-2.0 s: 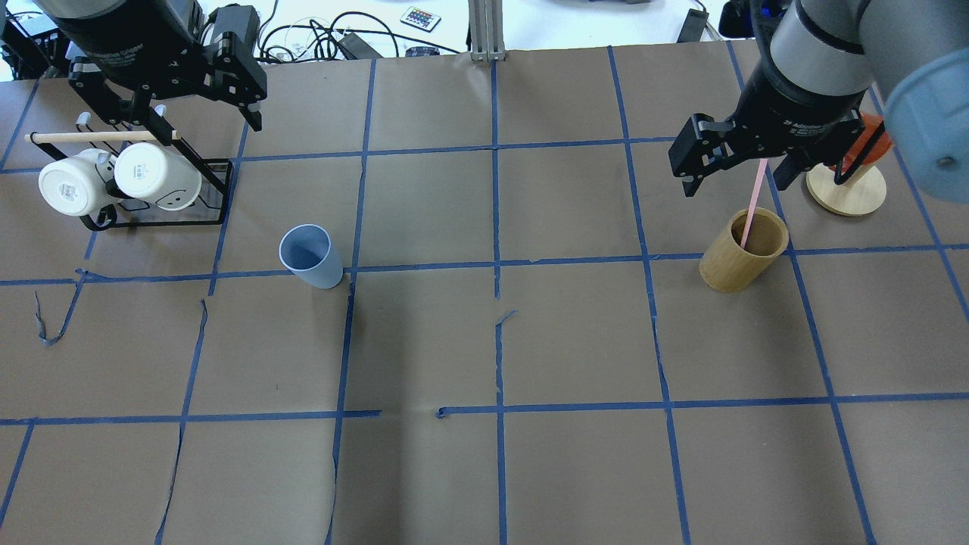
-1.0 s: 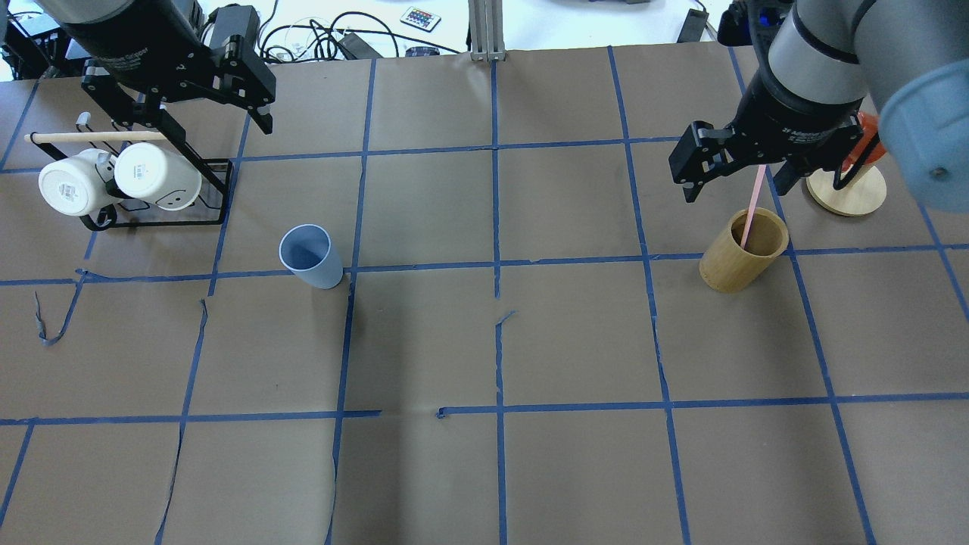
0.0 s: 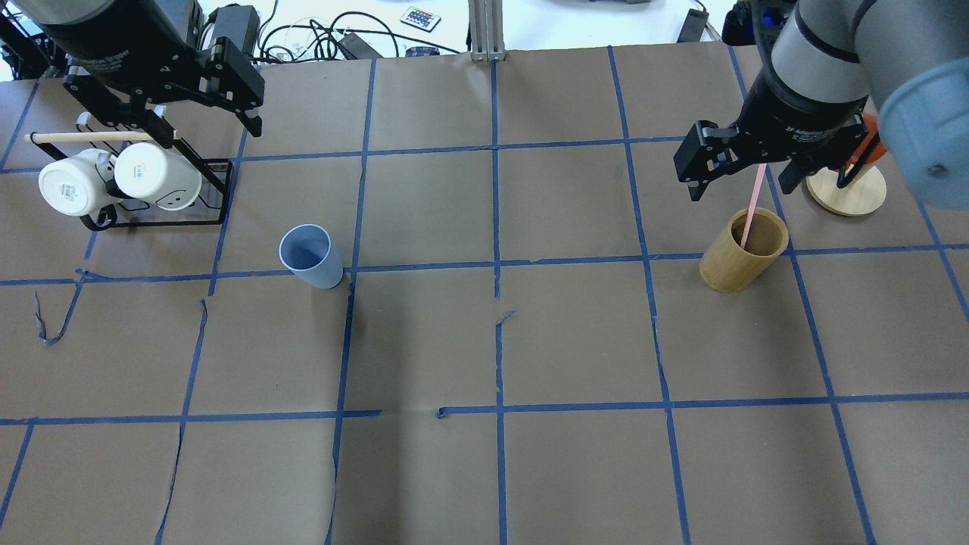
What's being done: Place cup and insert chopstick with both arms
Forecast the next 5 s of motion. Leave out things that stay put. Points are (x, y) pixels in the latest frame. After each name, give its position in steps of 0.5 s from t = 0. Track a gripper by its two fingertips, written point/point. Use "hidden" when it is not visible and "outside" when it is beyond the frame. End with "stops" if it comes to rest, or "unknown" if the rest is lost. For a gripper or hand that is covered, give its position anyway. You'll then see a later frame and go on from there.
light blue cup: (310, 256) (310, 256) (310, 256) (310, 256) (310, 256) (310, 256) (310, 256) (310, 256) (326, 249) (380, 238) (474, 241)
robot's left gripper: (177, 141)/(258, 129) (180, 146)/(261, 135) (179, 147)/(260, 135) (183, 155)/(262, 145) (202, 208)/(268, 201) (235, 248)/(294, 242) (248, 254)/(304, 246) (259, 264)/(310, 253) (293, 265)/(308, 262) (354, 238)/(357, 237) (452, 251)/(455, 250)
robot's right gripper: (696, 193)/(779, 187) (695, 193)/(778, 187) (695, 194)/(777, 188) (694, 194)/(776, 189) (692, 174)/(769, 172) (769, 151)/(847, 159) (781, 137)/(857, 147) (758, 137)/(826, 147) (732, 151)/(792, 162) (727, 151)/(786, 163) (730, 155)/(785, 166)

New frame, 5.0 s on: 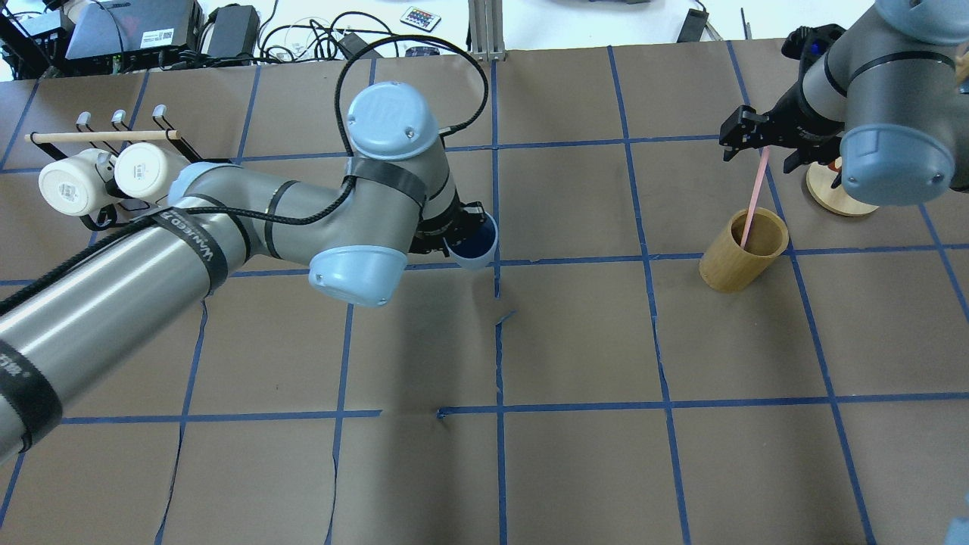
light blue cup: (472, 239) (490, 253) (497, 262) stops
pink chopstick: (751, 209) (751, 209) (751, 209) (750, 209) (742, 210) (750, 200) (763, 164) (706, 112) (586, 123) (498, 140) (498, 172)
robot's left gripper: (446, 248)/(449, 247) (474, 264)/(477, 263) (474, 271)/(477, 270) (470, 265)/(483, 261) (389, 205)/(447, 190) (252, 155)/(322, 146) (212, 139)/(289, 130) stops
robot's right gripper: (730, 154)/(785, 166) (736, 164)/(784, 174) (749, 170)/(769, 174) (751, 169)/(767, 172) (757, 166)/(763, 167) (763, 160)/(769, 162) (799, 96)/(806, 97) (716, 30)/(724, 31) (562, 49)/(569, 50) (506, 97)/(513, 99) (507, 130)/(513, 132)

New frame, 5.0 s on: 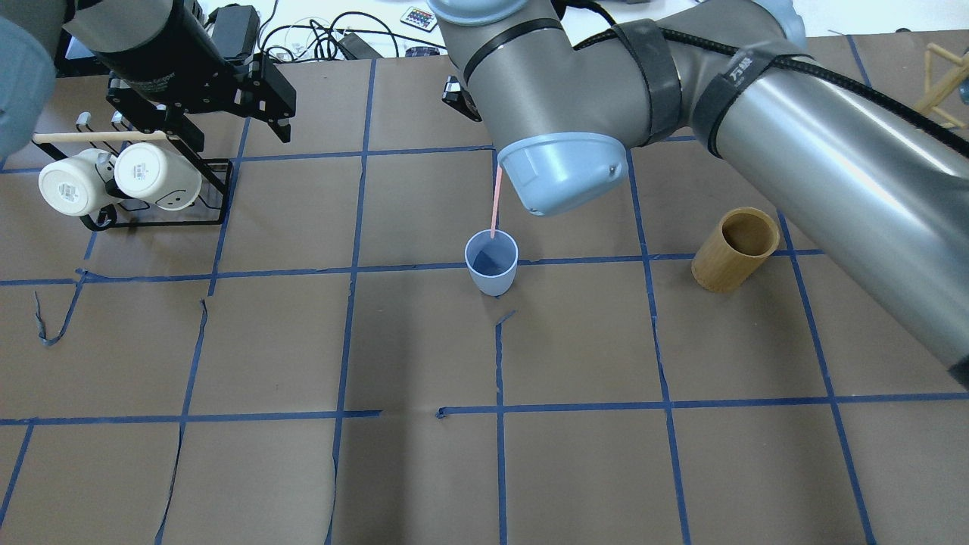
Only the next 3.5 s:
pink chopstick: (498, 170) (501, 190) (497, 208) (484, 223) stops
robot's left gripper: (208, 143)/(287, 134) (208, 146)/(286, 136) (208, 147)/(286, 138) (210, 149)/(287, 139) (211, 149)/(288, 139) (211, 148)/(288, 138) (207, 149)/(285, 139) (209, 163)/(287, 154)
robot's right gripper: (507, 128)/(513, 130) (509, 147)/(515, 149) (498, 144)/(524, 151) (492, 118)/(560, 134) (566, 142)/(640, 149) (637, 183)/(719, 181) (682, 206)/(768, 206) (693, 210)/(781, 208)

